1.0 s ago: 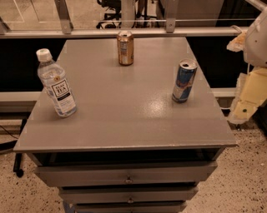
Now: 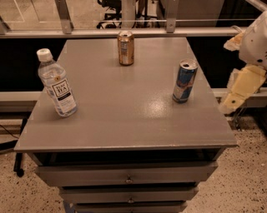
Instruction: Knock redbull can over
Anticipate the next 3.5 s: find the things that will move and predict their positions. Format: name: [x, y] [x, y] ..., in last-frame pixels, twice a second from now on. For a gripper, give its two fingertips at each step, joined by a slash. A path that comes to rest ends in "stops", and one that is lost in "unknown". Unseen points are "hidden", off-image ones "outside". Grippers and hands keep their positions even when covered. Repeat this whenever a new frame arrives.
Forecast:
blue and silver Red Bull can: [184, 81] [184, 81] [184, 81] [184, 81] [180, 81] [161, 89] [148, 97] [149, 97]
robot gripper: [223, 110]/[225, 46] [206, 102]/[217, 48] [194, 100]/[208, 57] [183, 101]/[195, 64] [174, 97]/[181, 63] [165, 91]/[167, 57] [166, 89]/[166, 55] [171, 88]/[170, 55]

